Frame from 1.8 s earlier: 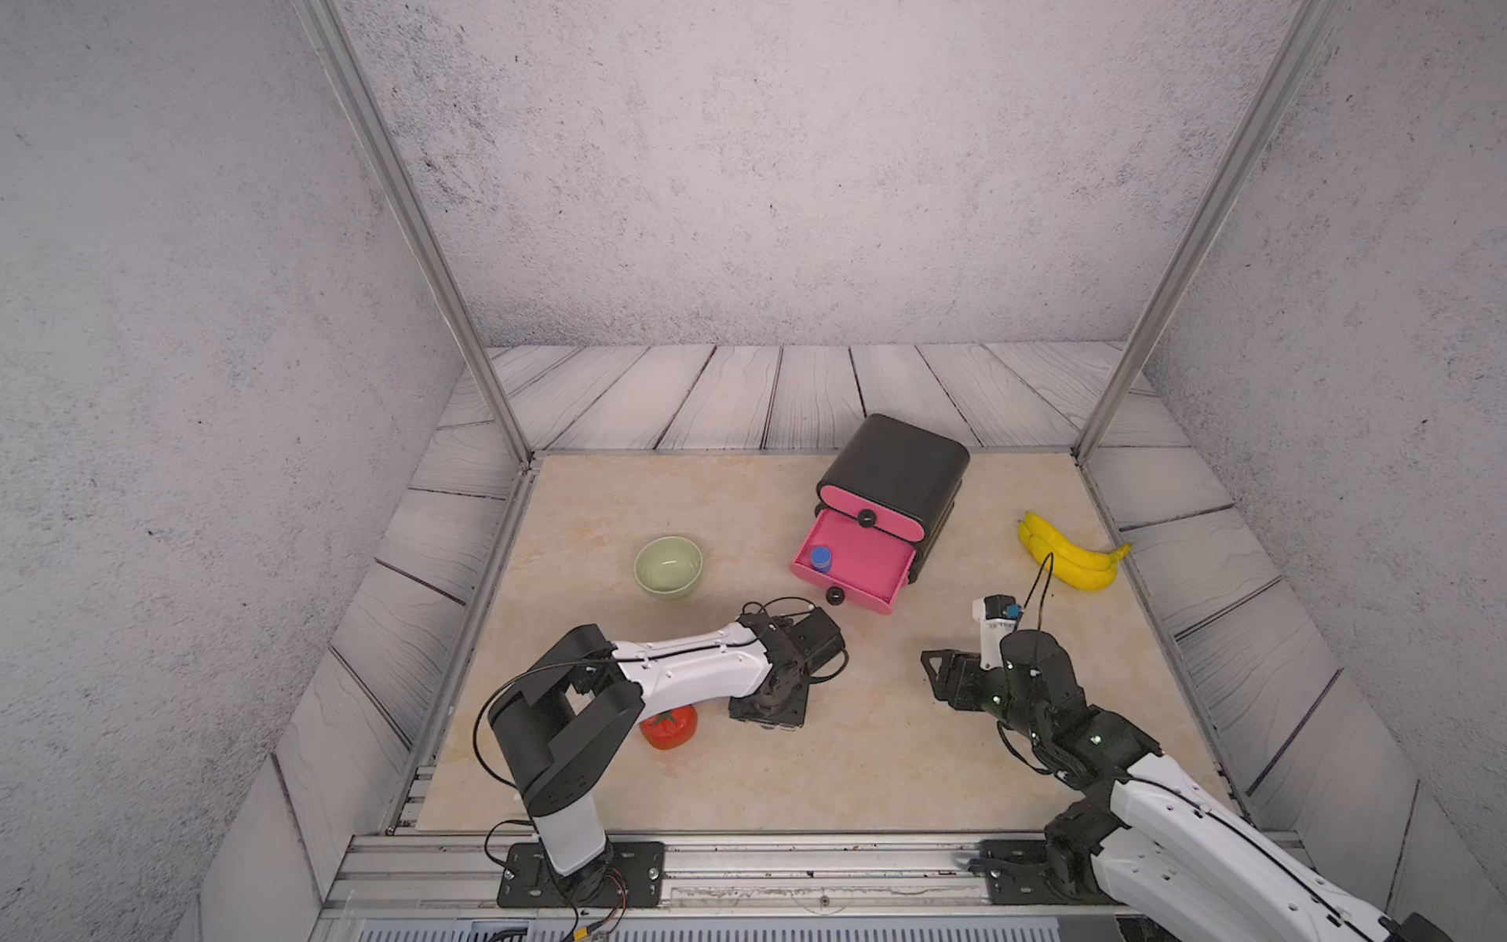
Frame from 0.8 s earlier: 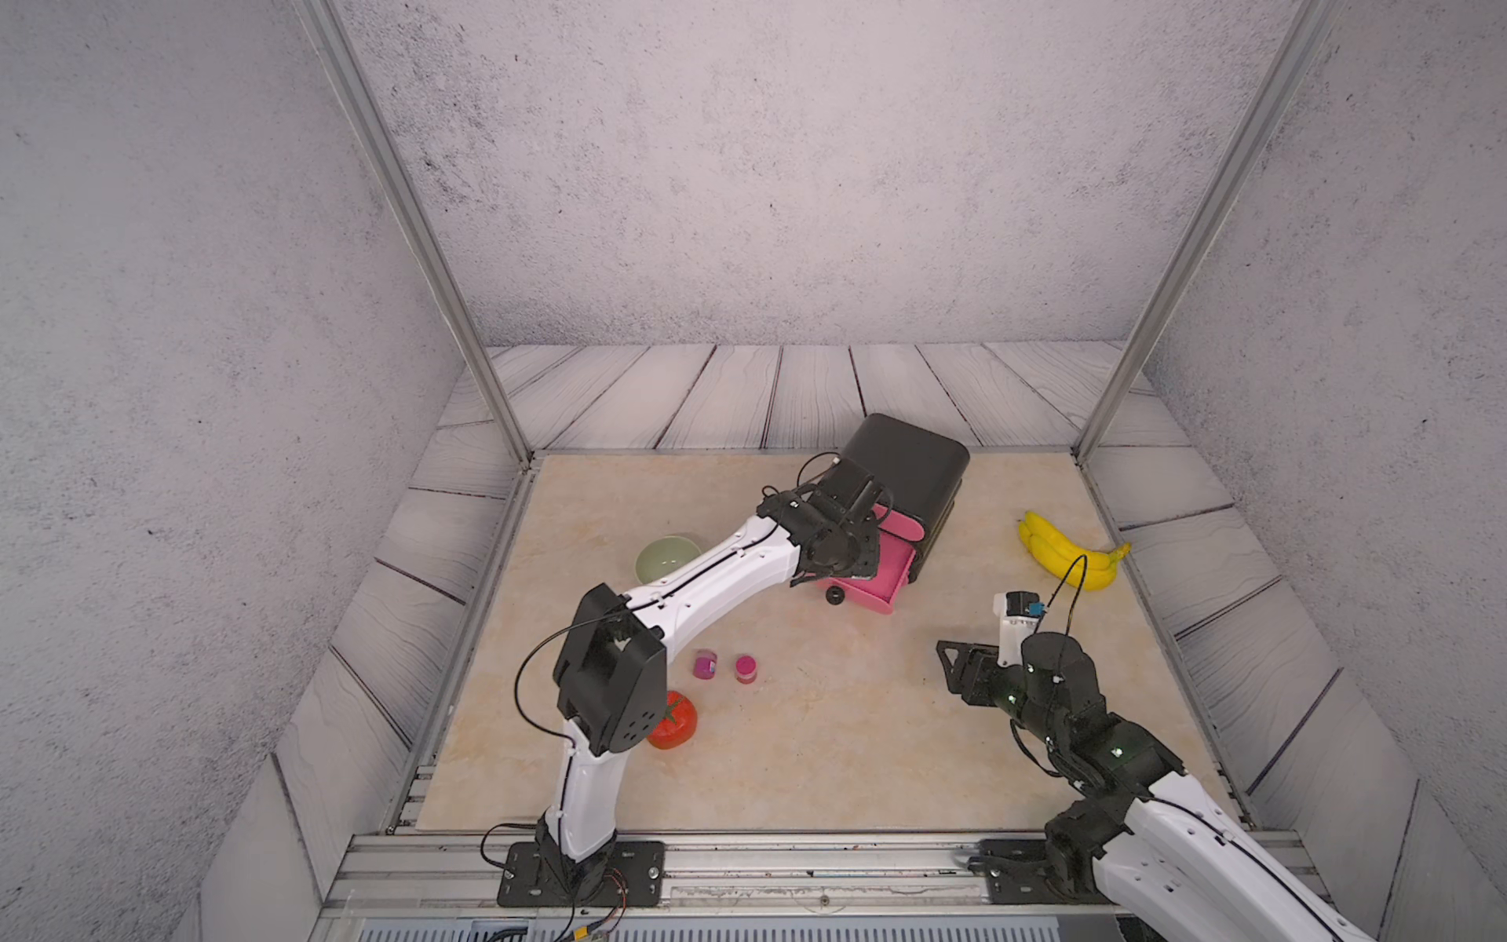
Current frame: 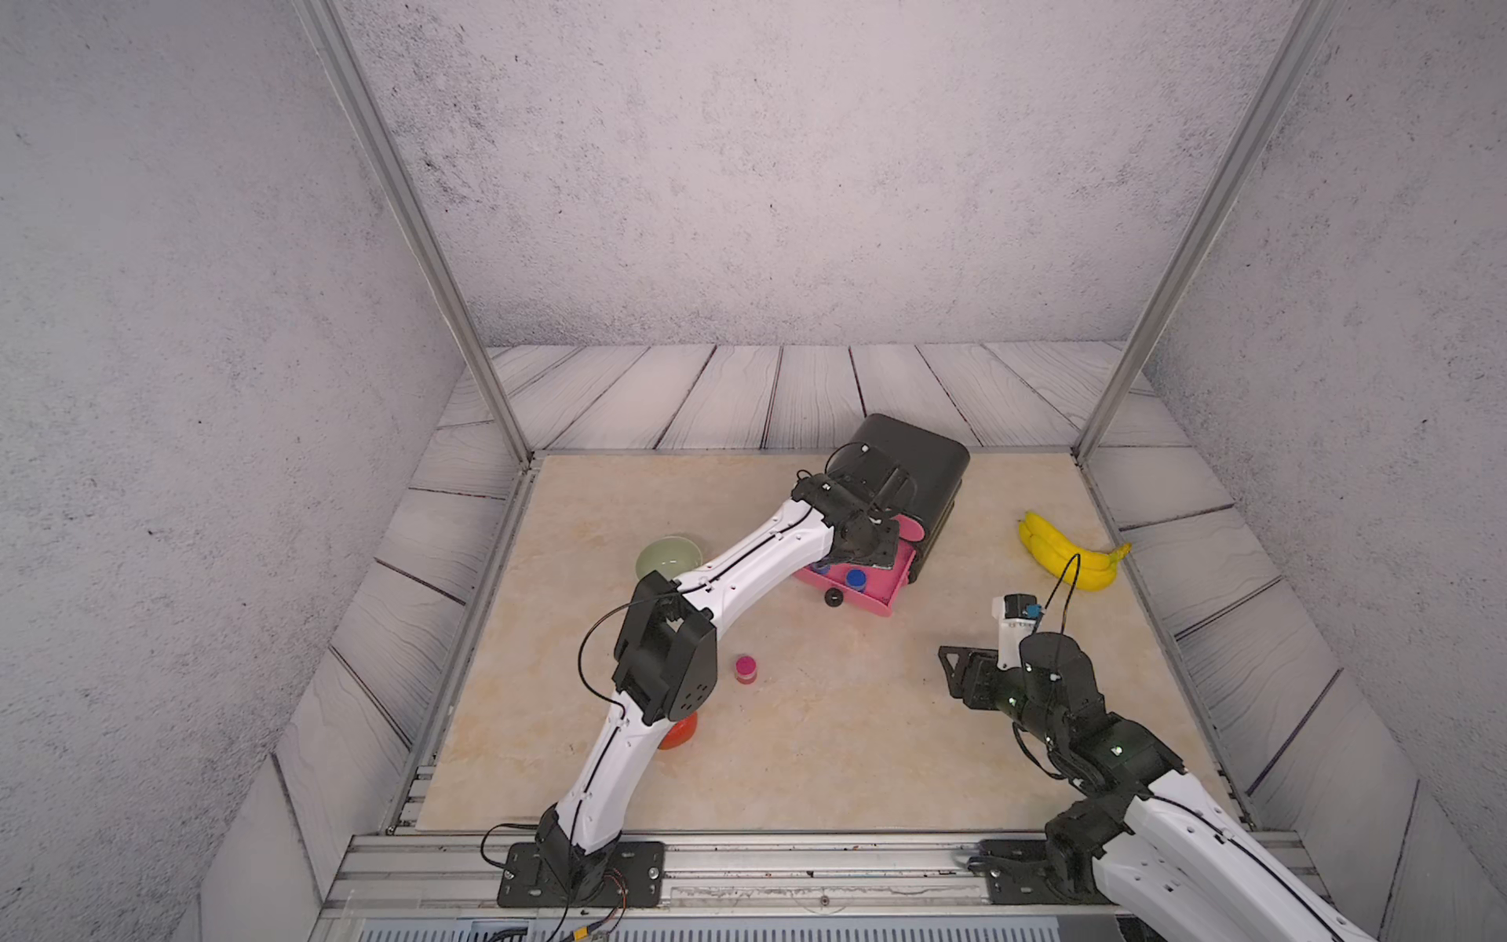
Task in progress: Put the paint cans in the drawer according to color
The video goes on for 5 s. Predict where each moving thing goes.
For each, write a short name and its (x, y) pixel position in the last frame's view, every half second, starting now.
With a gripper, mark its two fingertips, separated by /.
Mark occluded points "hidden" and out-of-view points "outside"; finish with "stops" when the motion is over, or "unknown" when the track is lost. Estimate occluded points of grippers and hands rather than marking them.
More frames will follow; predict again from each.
dark blue paint can: (855, 577) (855, 577) (855, 577) (856, 576) (864, 560) (872, 545) (874, 542) (875, 541) (876, 539) hidden hidden
light blue paint can: (819, 558) (819, 558) (819, 558) (819, 558) (828, 543) (836, 528) (838, 525) (839, 523) (841, 520) hidden hidden
robot's left gripper: (860, 551)/(888, 555) (797, 571)/(824, 568) (805, 619)/(821, 607) (828, 606)/(839, 597) (833, 586)/(841, 580) (843, 549)/(851, 541) (821, 535)/(830, 526) (821, 559)/(829, 551) (828, 546)/(836, 537) (833, 537)/(839, 530) (822, 564)/(834, 548)
robot's right gripper: (941, 650)/(976, 654) (930, 633)/(960, 638) (919, 630)/(945, 642) (927, 625)/(952, 641) (930, 623)/(956, 639) (934, 618)/(961, 633) (942, 616)/(970, 630) (944, 617)/(973, 633) (949, 616)/(978, 632) stops

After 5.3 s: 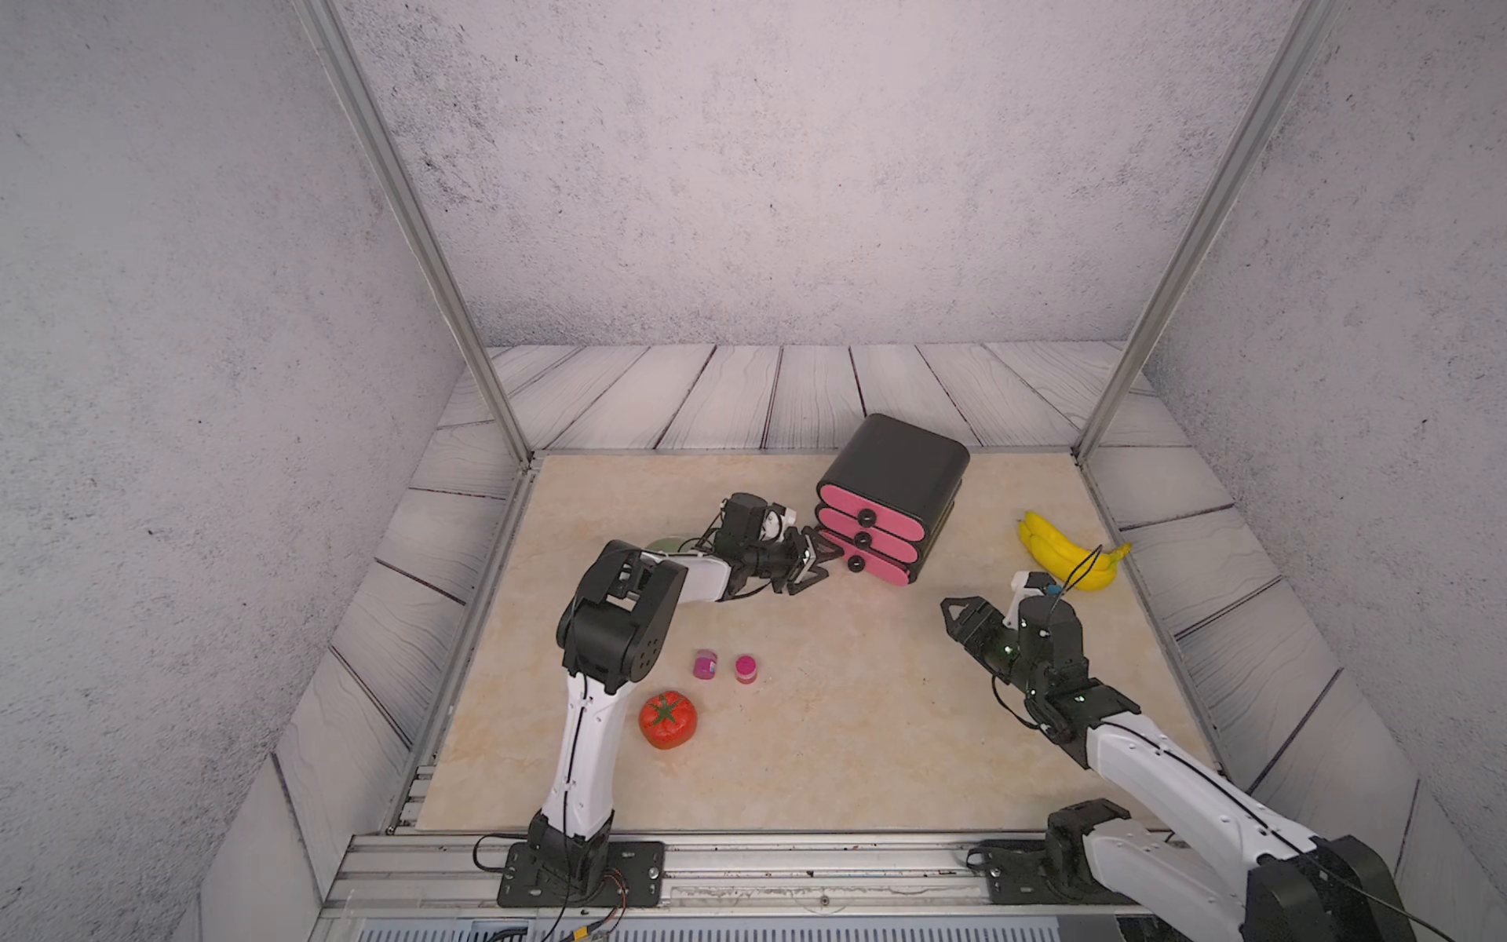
robot's left gripper: (829, 573)/(844, 552) (852, 570)/(862, 555) (860, 566)/(869, 553) (862, 566)/(868, 556) (843, 613)/(852, 600) (855, 587)/(868, 570) (862, 575)/(873, 560) (868, 570)/(878, 555) (877, 564)/(880, 556) (868, 577)/(878, 559) (878, 568)/(888, 552)

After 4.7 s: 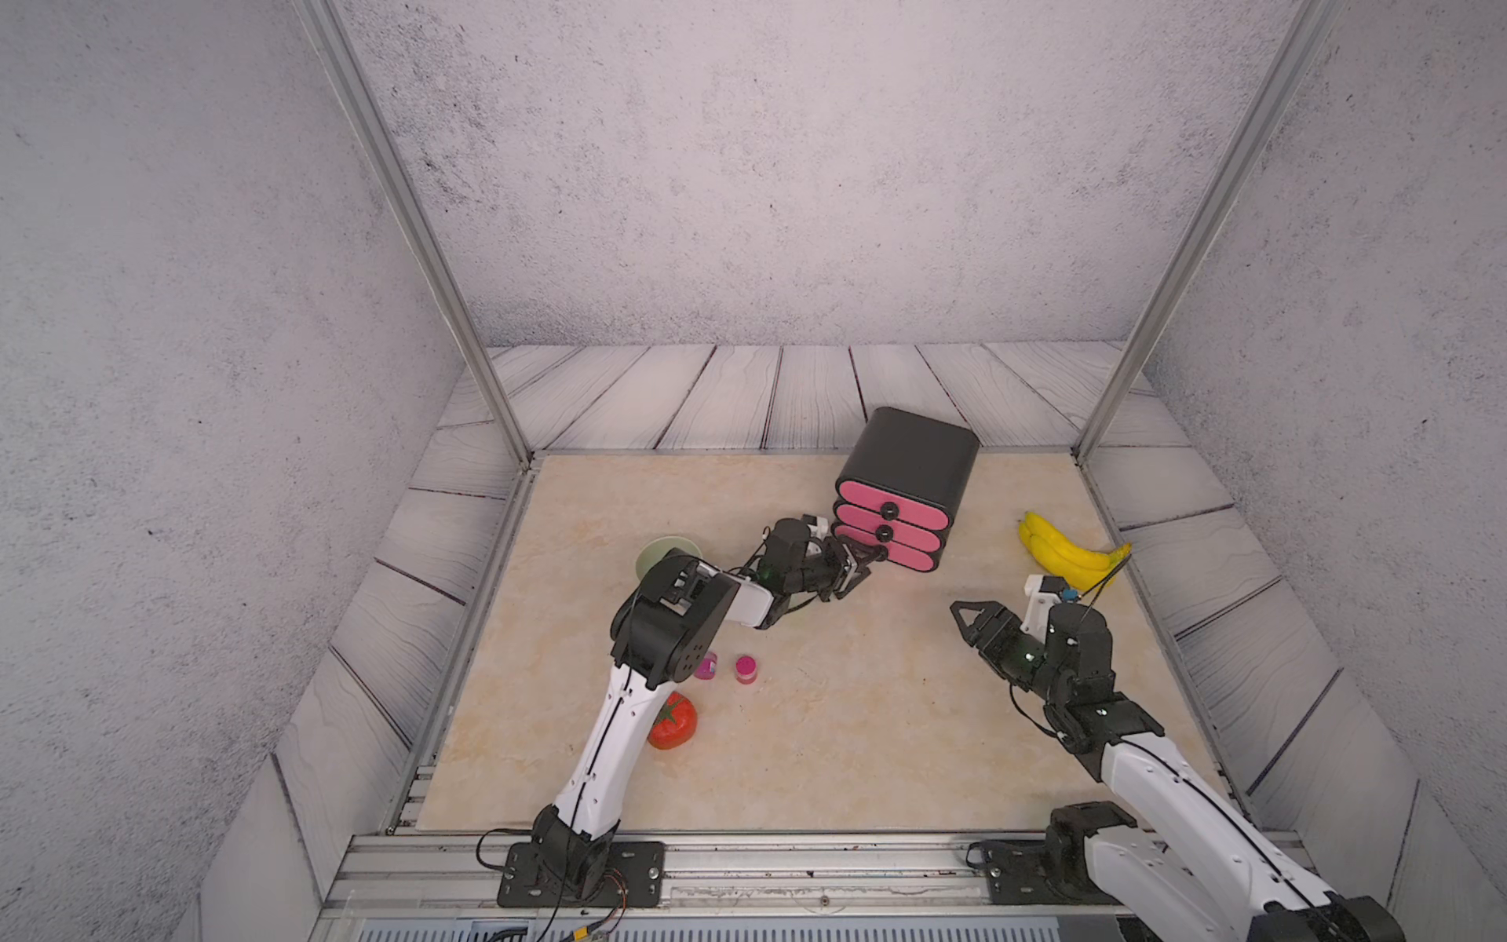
robot's left gripper: (871, 570)/(881, 552) (877, 565)/(885, 550) (881, 557)/(887, 544) (878, 564)/(883, 552) (858, 602)/(865, 588) (829, 592)/(851, 579) (651, 604)/(713, 597) (569, 637)/(636, 618) (557, 642)/(629, 625) stops
robot's right gripper: (953, 605)/(971, 625) (952, 606)/(971, 626) (952, 606)/(971, 626) (953, 607)/(971, 627) (954, 607)/(972, 627) (949, 597)/(968, 613) (851, 623)/(872, 619) (779, 705)/(799, 658) (744, 692)/(761, 647) (735, 681)/(746, 654) (755, 672)/(765, 654)

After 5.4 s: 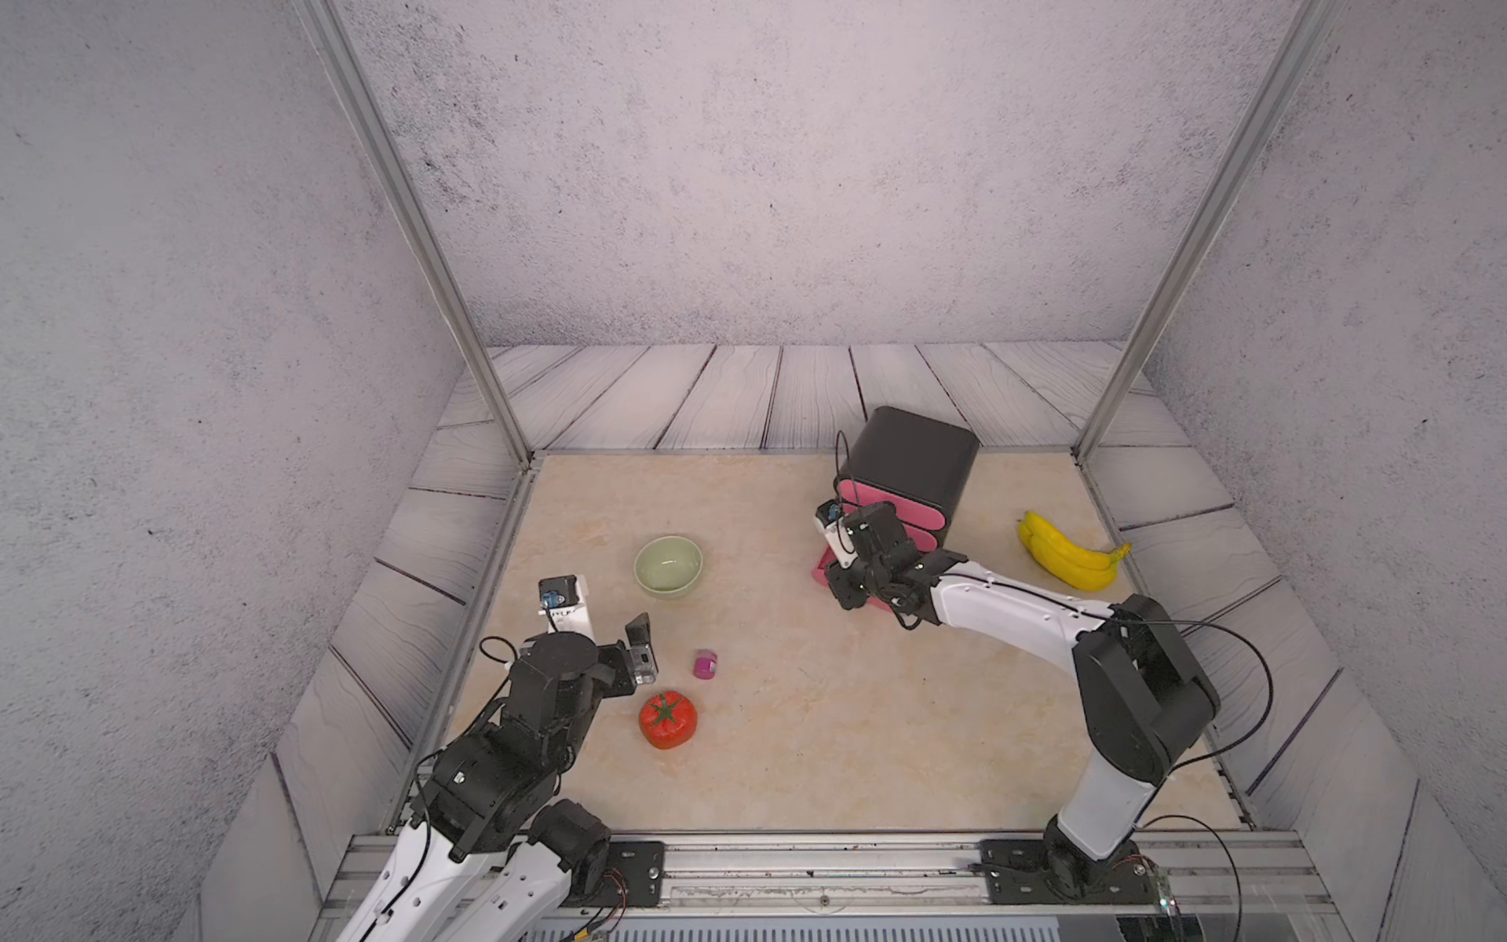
magenta paint can with label: (704, 664) (704, 664) (704, 664) (704, 664) hidden (704, 664) hidden hidden hidden (882, 566) (867, 568)
robot's left gripper: (575, 629)/(646, 619) (585, 627)/(655, 619) (599, 627)/(667, 621) (661, 650)/(714, 648) (678, 664)/(726, 669) (692, 671)/(721, 677) (703, 668)/(723, 672) (827, 589)/(843, 581) (871, 569)/(890, 559) (871, 566)/(897, 555) (768, 601)/(797, 598)
robot's right gripper: (824, 575)/(840, 564) (836, 557)/(854, 549) (835, 563)/(865, 552) (877, 594)/(905, 593) (878, 620)/(904, 624) (885, 619)/(911, 623) (890, 623)/(917, 626) (970, 608)/(1001, 622) (993, 627)/(1027, 644) (984, 627)/(1016, 642) (940, 630)/(966, 644)

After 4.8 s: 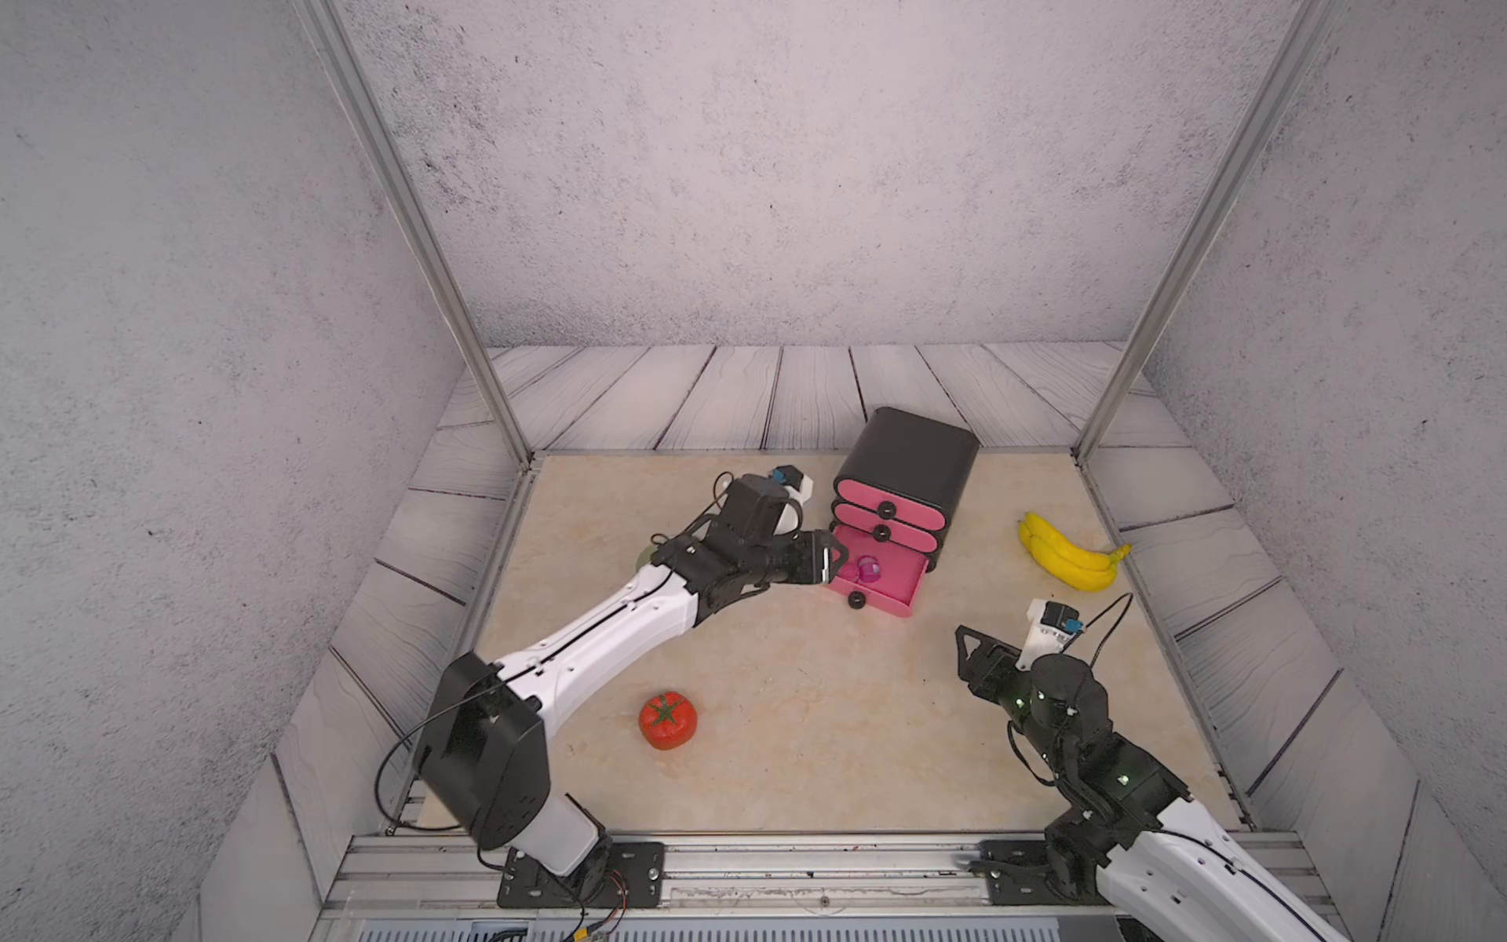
robot's left gripper: (814, 554)/(846, 554) (790, 629)/(811, 620) (843, 615)/(856, 605) (858, 602)/(866, 595) (868, 560)/(872, 556) (867, 544)/(871, 537) (860, 544)/(866, 534) (821, 542)/(833, 537) (669, 551)/(732, 555) (588, 587)/(656, 585) (573, 604)/(632, 599)
robot's right gripper: (959, 629)/(987, 641) (922, 635)/(944, 653) (939, 626)/(958, 646) (941, 630)/(960, 651) (943, 629)/(962, 650) (947, 630)/(966, 651) (947, 623)/(967, 643) (968, 584)/(993, 599) (1033, 570)/(1102, 596) (989, 585)/(1049, 591) (991, 568)/(1052, 575)

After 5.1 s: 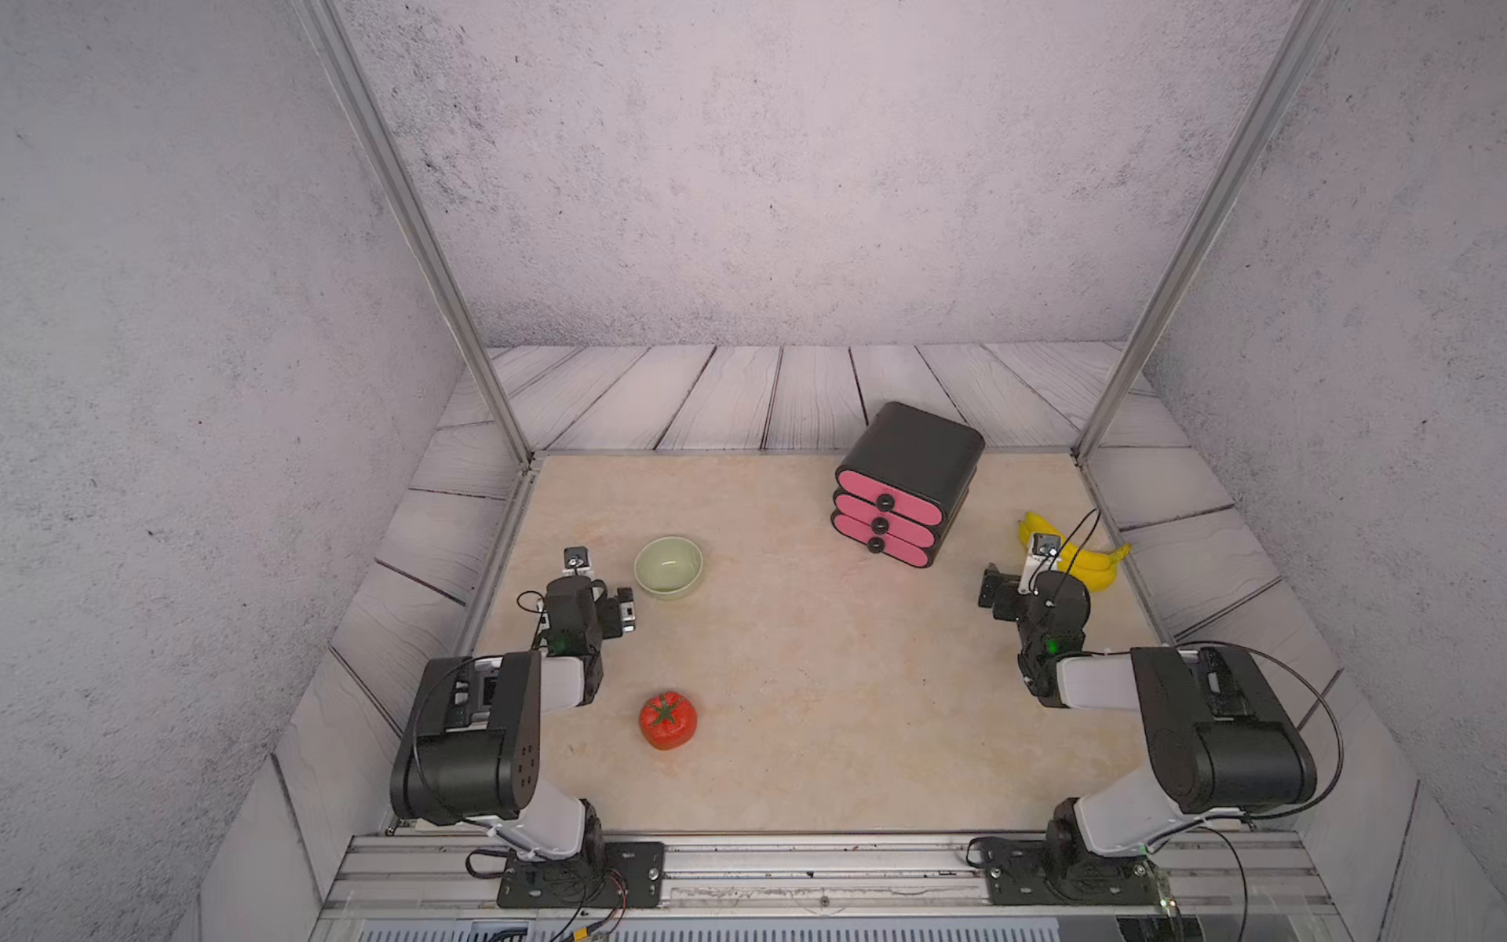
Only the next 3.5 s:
robot's right gripper: (991, 566)/(1052, 573) (999, 602)/(1062, 612) (1007, 584)/(1070, 596) (999, 552)/(1061, 563) (1001, 593)/(1063, 604) (1006, 578)/(1069, 590) (998, 561)/(1060, 571) (1005, 580)/(1068, 592)

